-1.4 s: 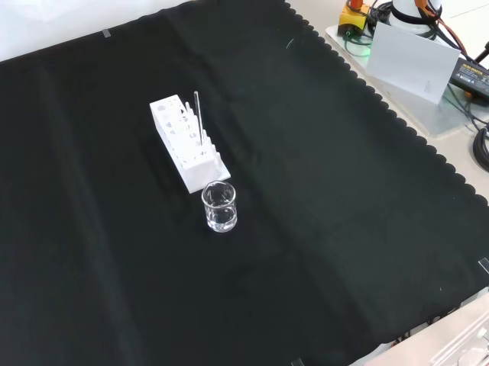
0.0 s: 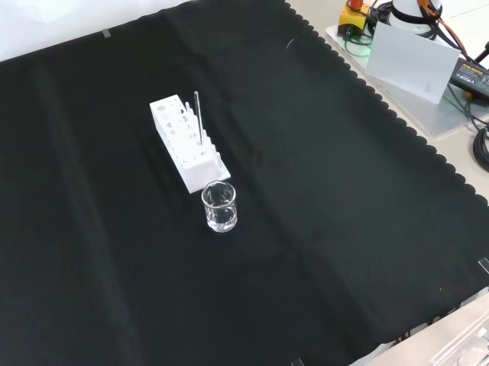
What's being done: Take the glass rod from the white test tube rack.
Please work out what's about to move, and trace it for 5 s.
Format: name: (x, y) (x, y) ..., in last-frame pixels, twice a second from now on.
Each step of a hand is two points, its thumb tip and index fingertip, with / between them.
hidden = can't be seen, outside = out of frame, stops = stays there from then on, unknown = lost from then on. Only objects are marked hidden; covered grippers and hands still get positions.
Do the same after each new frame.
white robot hand: outside outside outside outside outside (225, 24)/(166, 11) (215, 46)/(158, 38) (213, 62)/(159, 58) (214, 75)/(162, 74) (217, 91)/(168, 93) (217, 101)/(172, 105)

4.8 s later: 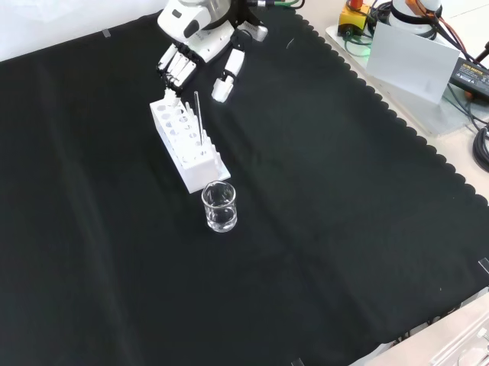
glass rod: (200, 133) (200, 133) (200, 133) (200, 133) (200, 133) (201, 133) (203, 135) (202, 127) (201, 115) (206, 97) (219, 80)
white robot hand: (219, 99)/(172, 103) (214, 103)/(173, 109) (212, 102)/(178, 110) (211, 102)/(184, 111) (210, 102)/(189, 111) (205, 104)/(194, 110) (208, 108)/(198, 112) (212, 93)/(201, 95) (215, 73)/(203, 73) (227, 53)/(215, 53) (241, 33)/(228, 34)

